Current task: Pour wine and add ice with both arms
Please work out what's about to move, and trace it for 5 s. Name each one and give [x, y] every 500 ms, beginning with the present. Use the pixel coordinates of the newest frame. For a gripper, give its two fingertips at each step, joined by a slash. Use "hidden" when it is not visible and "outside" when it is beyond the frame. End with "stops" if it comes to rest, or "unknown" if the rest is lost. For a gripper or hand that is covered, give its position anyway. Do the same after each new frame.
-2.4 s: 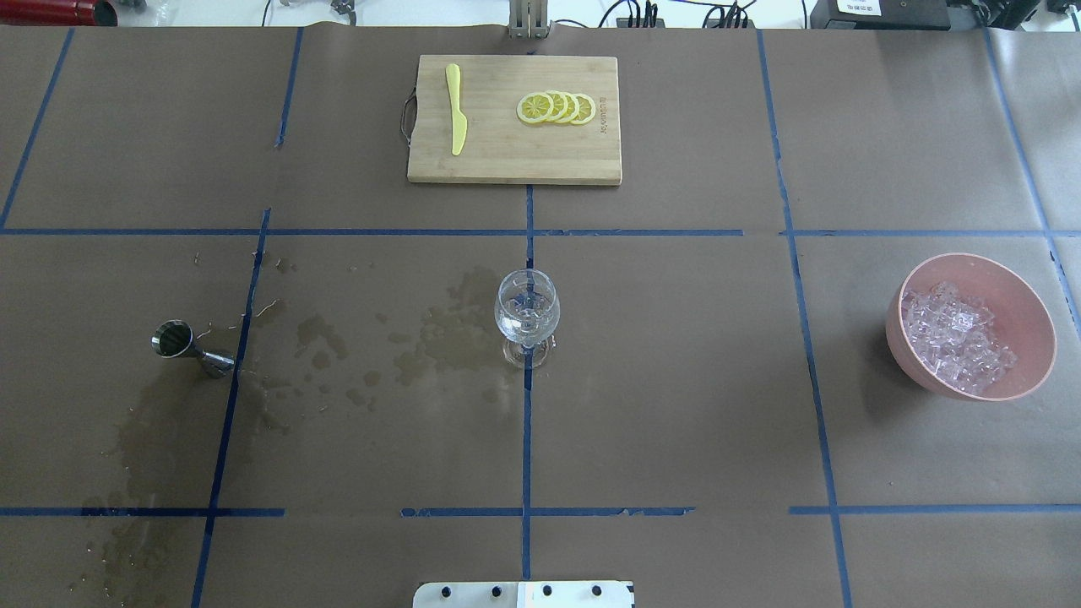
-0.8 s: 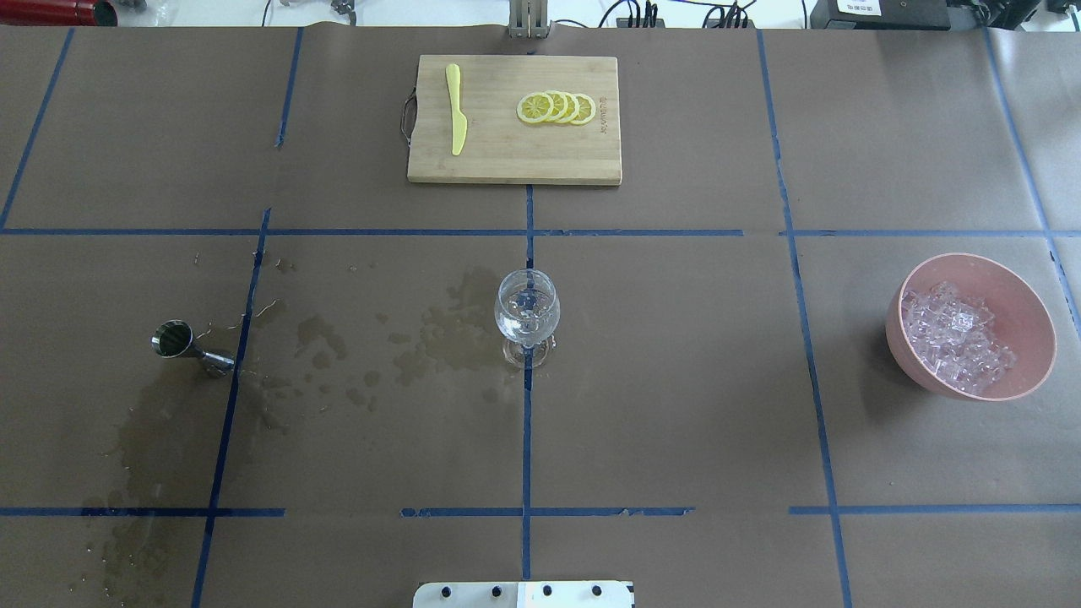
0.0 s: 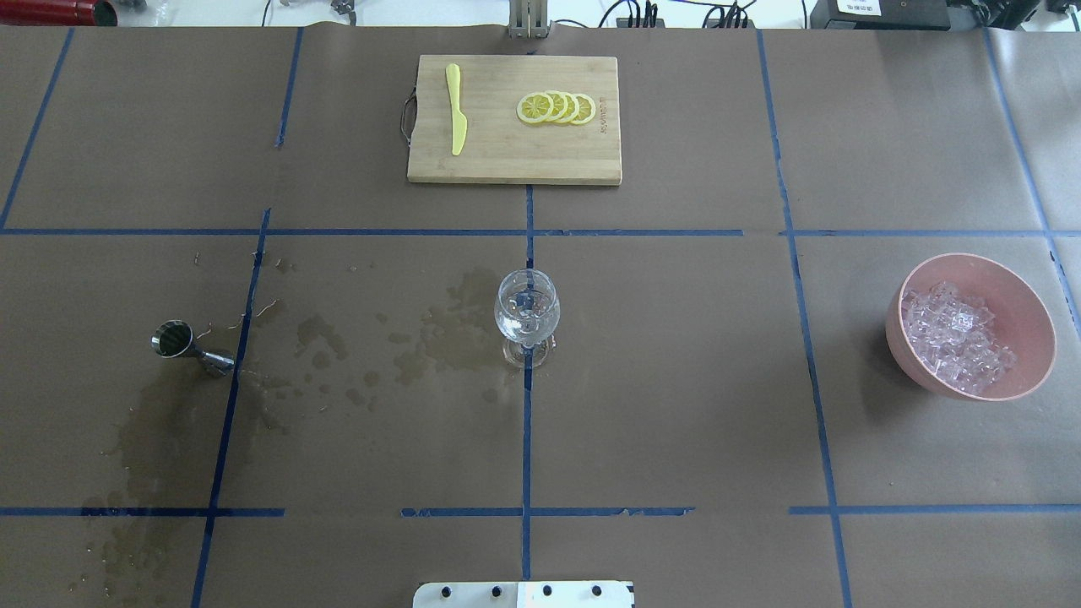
robot's left gripper: outside outside [76, 202]/[137, 221] [141, 269]/[206, 284] [145, 301]/[211, 315] [150, 319]/[215, 332] [158, 334]/[220, 347] [181, 344]/[225, 352] [189, 344]/[223, 351] [188, 343]/[223, 350] [194, 341]/[214, 344]

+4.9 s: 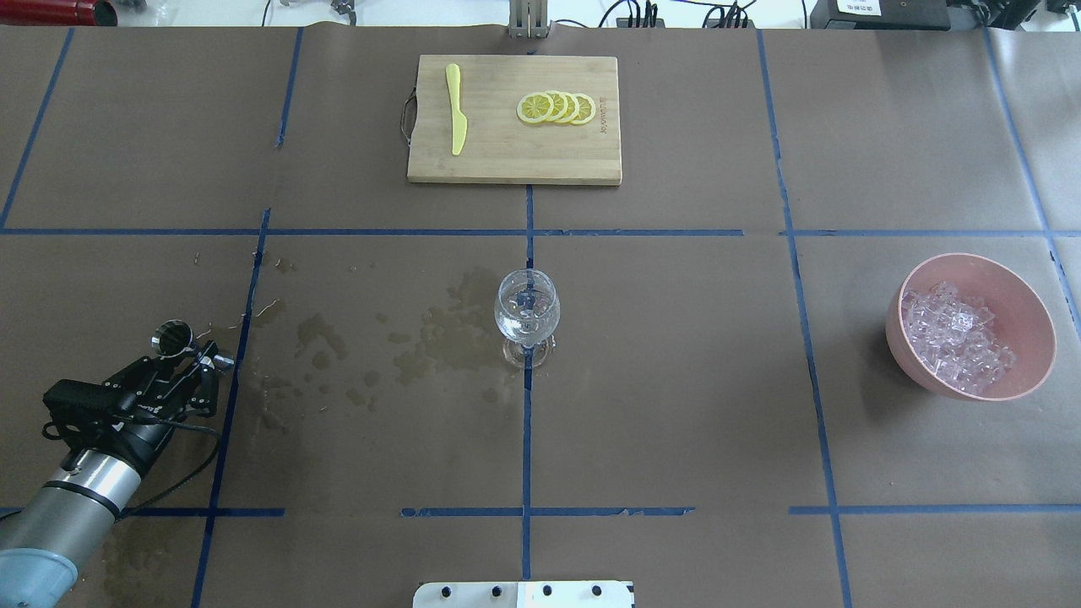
steel jigger: [191, 348] [184, 339] [179, 332] [177, 325] [205, 327] [298, 348] [382, 351] [420, 328] [446, 307] [460, 293] [470, 289]
robot's left gripper: [193, 342]/[217, 346] [194, 338]/[208, 340] [188, 332]/[202, 335] [186, 320]/[201, 326] [217, 315]/[233, 325] [329, 349]/[340, 363] [412, 353]/[421, 369] [428, 332]/[437, 348] [451, 317]/[459, 332] [463, 302]/[472, 317] [475, 299]/[484, 314]

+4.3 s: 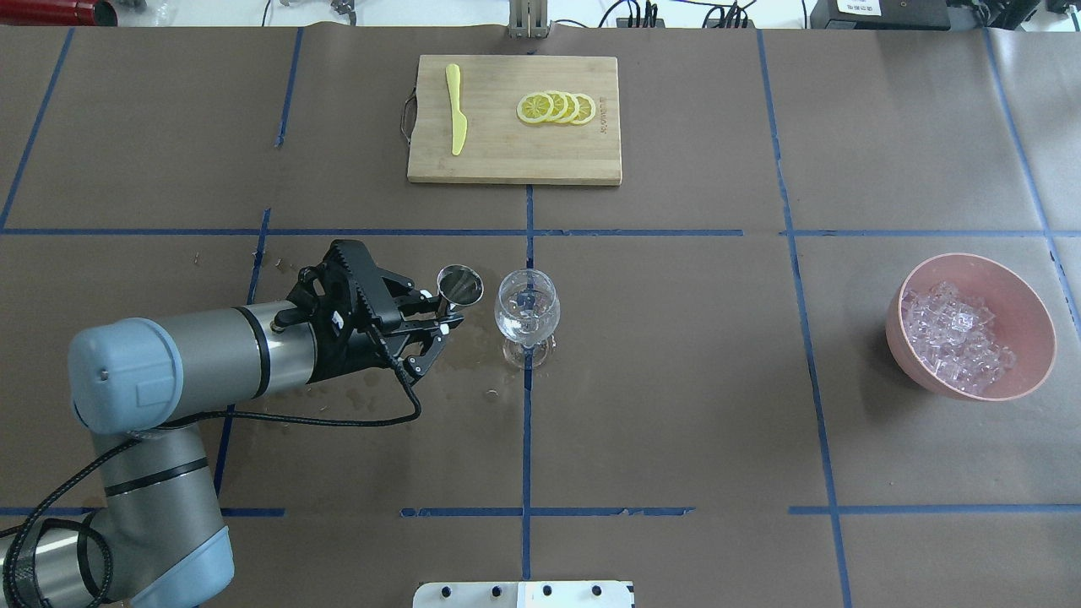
steel jigger: [456, 294] [466, 291] [476, 287] [486, 284] [494, 284] [500, 284] [504, 284] [507, 284] hidden hidden hidden
robot's left gripper: [454, 307]/[462, 322] [470, 300]/[479, 315] [479, 299]/[488, 314] [472, 302]/[481, 317] [471, 302]/[480, 318] [470, 303]/[479, 319] [460, 306]/[468, 323] stops

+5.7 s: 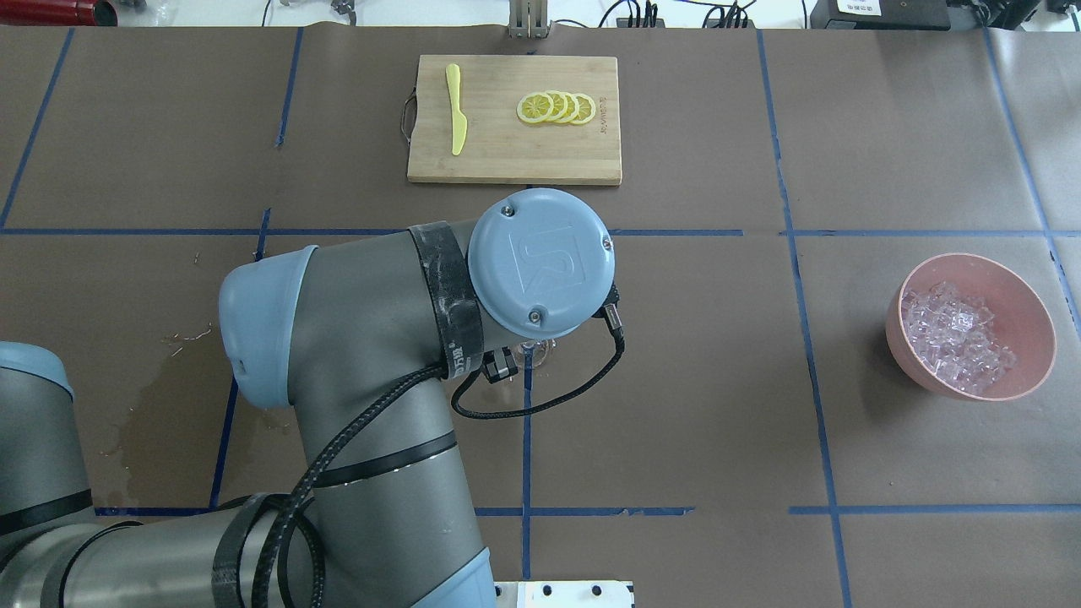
steel jigger: hidden hidden hidden hidden [394, 228] [348, 211] [219, 185] [182, 220] [165, 261] [177, 301] [186, 333]
robot's left gripper: [464, 314]/[470, 332] [465, 313]/[471, 331] [460, 307]/[466, 326] [433, 274]/[441, 293] [369, 252]/[382, 269] [318, 223]/[335, 235] [227, 190]/[245, 198] [176, 214]/[193, 219] [178, 270]/[193, 273] [191, 315]/[206, 318] [196, 332]/[210, 336]

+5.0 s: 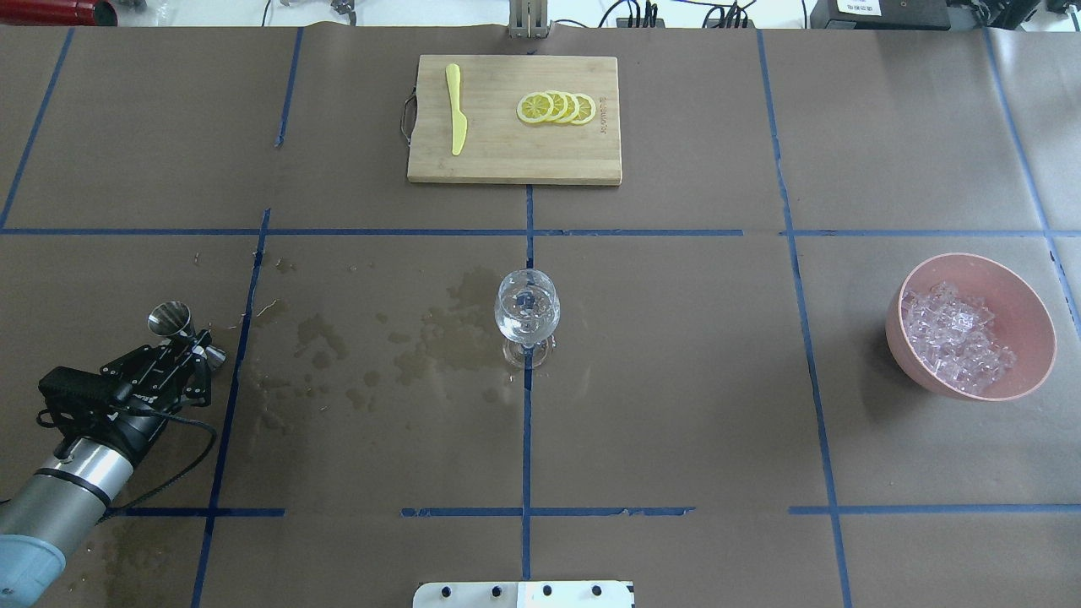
steel jigger: [186, 333] [184, 340] [184, 341] [187, 346] [188, 349] stops
robot's left gripper: [196, 332]/[210, 335] [195, 338]/[209, 342] [196, 342]/[211, 346] [200, 347]/[214, 350] [193, 348]/[222, 355] [171, 344]/[218, 354] [133, 331]/[192, 339] [130, 318]/[188, 325] [112, 297]/[177, 313] [94, 233]/[166, 261] [9, 124]/[88, 176]

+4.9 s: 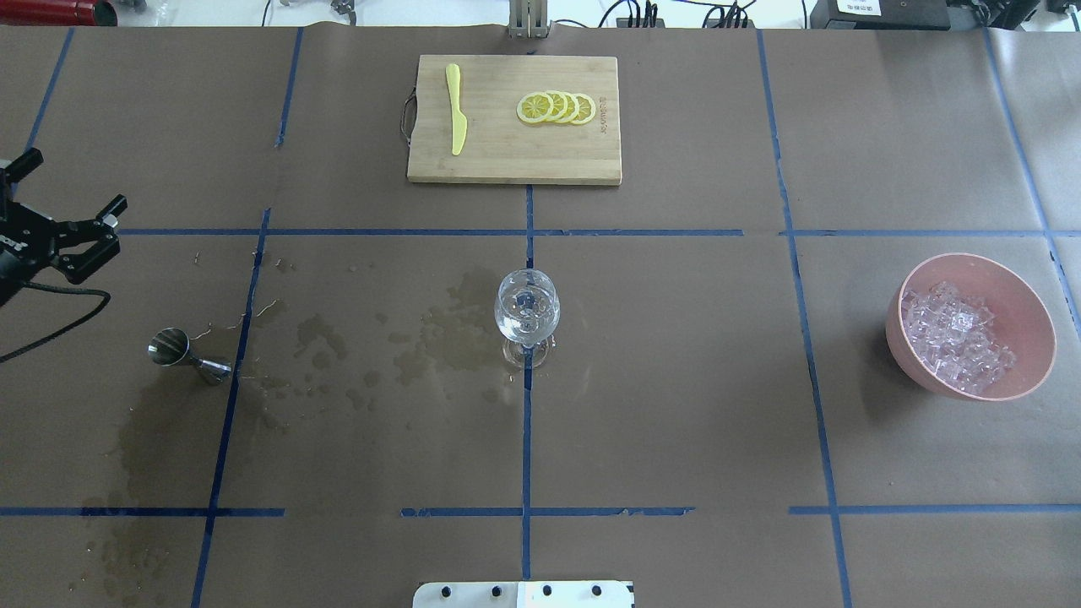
robot's left gripper: [46, 155]/[124, 199] outside outside outside outside outside stops
robot's right gripper: outside outside outside outside outside [1065, 281]/outside [964, 308]/[1022, 291] [945, 331]/[997, 313] [944, 327]/[988, 312] [939, 329]/[980, 314] [939, 331]/[977, 317]

